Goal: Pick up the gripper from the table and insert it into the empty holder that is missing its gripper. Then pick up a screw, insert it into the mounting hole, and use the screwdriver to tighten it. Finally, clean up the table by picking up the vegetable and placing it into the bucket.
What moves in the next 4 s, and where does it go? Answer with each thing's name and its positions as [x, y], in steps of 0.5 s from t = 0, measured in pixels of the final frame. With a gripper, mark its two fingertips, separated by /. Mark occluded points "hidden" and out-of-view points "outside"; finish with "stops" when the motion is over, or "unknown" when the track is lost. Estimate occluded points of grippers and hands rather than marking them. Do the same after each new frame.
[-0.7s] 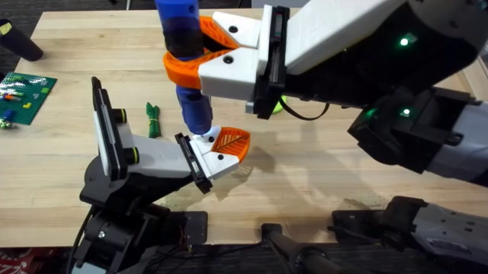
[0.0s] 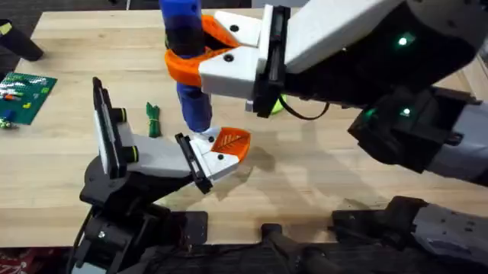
blue electric screwdriver: [188, 56] [188, 55] [188, 54] [191, 55] [194, 57] [193, 58] [189, 50] [184, 35] [179, 20]
right gripper: [167, 59]/[184, 21] [165, 55]/[182, 17] [163, 52]/[180, 13] [167, 51]/[183, 13] [171, 52]/[187, 15] [170, 54]/[186, 17] [163, 43]/[180, 14] [153, 24]/[170, 8] [142, 5]/[161, 1]

